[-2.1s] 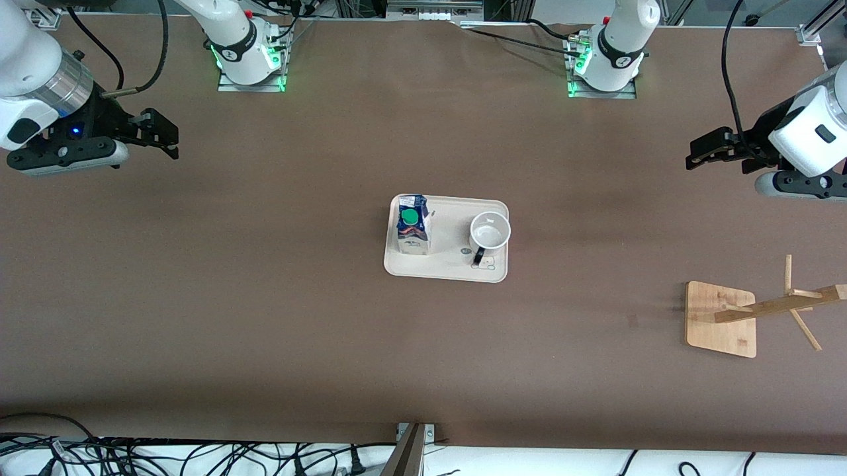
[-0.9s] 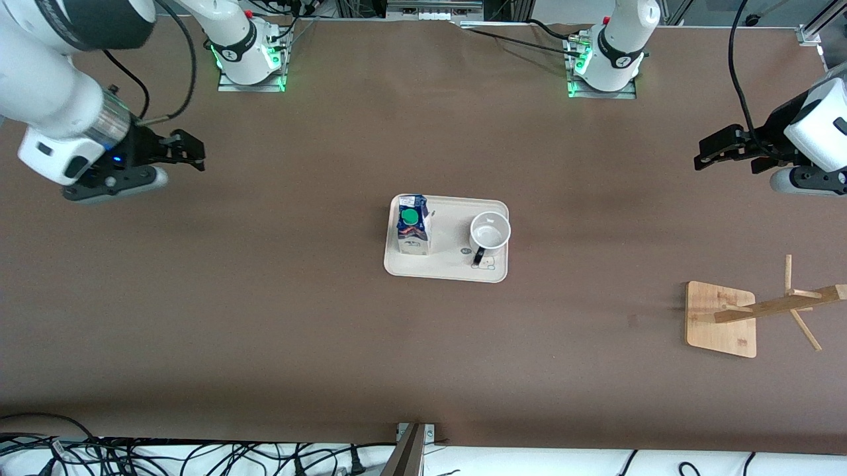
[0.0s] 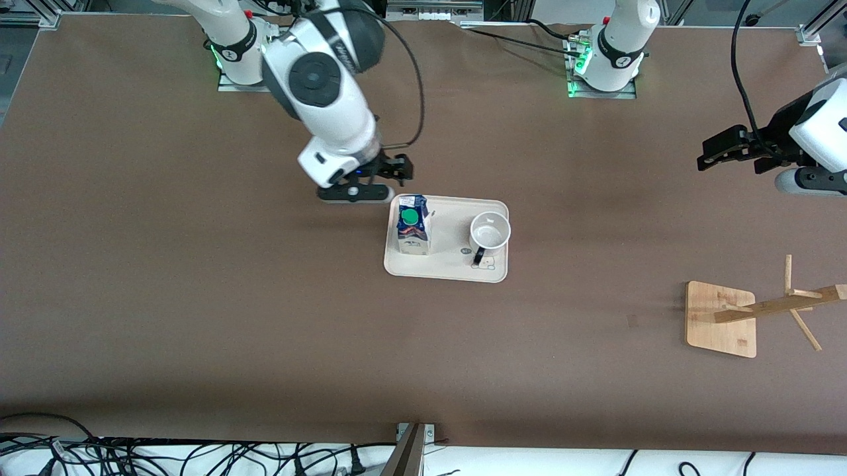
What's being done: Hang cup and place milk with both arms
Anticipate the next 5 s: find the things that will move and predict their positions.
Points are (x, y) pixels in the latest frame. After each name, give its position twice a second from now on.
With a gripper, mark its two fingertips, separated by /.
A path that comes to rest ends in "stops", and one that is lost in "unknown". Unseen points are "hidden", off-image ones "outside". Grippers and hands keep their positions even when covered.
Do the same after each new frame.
blue and white milk carton: (413, 225) (413, 225) (413, 225) (361, 236) (305, 249) (261, 257) (252, 254) (242, 251) (236, 249) stops
robot's left gripper: (701, 165)/(754, 168) (701, 165)/(753, 168) (701, 165)/(753, 169) (697, 165)/(750, 168) (686, 171)/(737, 175) (659, 191)/(708, 196) (621, 217)/(667, 224) (565, 216)/(610, 224) (501, 211)/(542, 222) (459, 212)/(494, 222) (465, 223)/(480, 228)
robot's right gripper: (362, 181)/(403, 182) (390, 204)/(429, 206) (401, 209)/(428, 211) (403, 210)/(415, 211) (322, 222)/(331, 222) (243, 243)/(252, 241) (228, 243)/(237, 240) (219, 244)/(240, 239) (202, 250)/(238, 243) (159, 219)/(204, 211) (124, 178)/(174, 170)

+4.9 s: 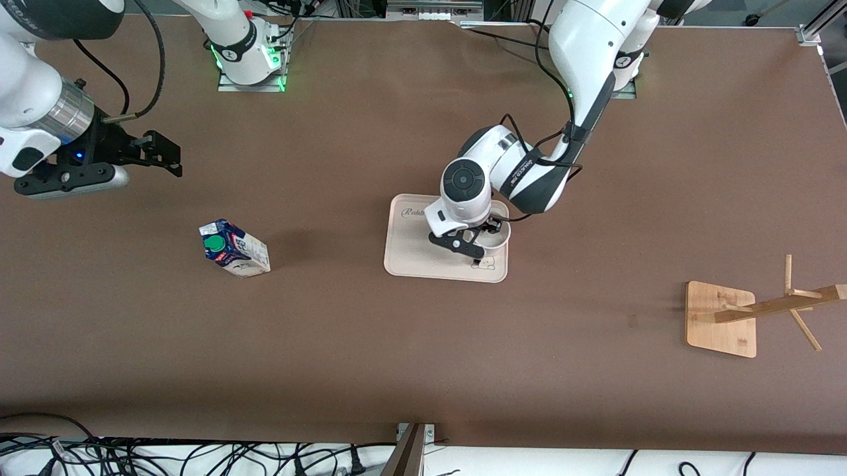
white smiley mug with black handle: (490, 233) (490, 233) (547, 244) (618, 258) (688, 272) (728, 269) (765, 266) (784, 263) (787, 271) (775, 299) (774, 306)
robot's left gripper: (462, 222)/(483, 228) (471, 225)/(473, 226) (498, 239)/(501, 239) (589, 260)/(592, 259) (675, 255)/(679, 255) (727, 255)/(731, 256) (758, 249)/(762, 250) (777, 247)/(780, 248) (783, 248)/(786, 248) (767, 250)/(789, 253) (725, 239)/(779, 251)
robot's right gripper: (128, 181)/(178, 173) (108, 170)/(160, 163) stops

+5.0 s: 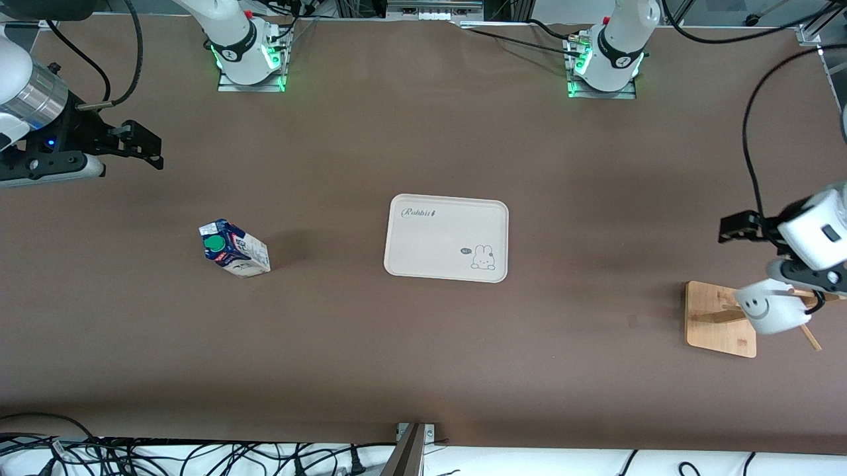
robot's left gripper: (722, 236)/(776, 248) (720, 204)/(778, 217) (721, 196)/(781, 210) (720, 190)/(779, 200) (714, 182)/(773, 191) (719, 165)/(779, 174) (710, 160)/(768, 171) stops

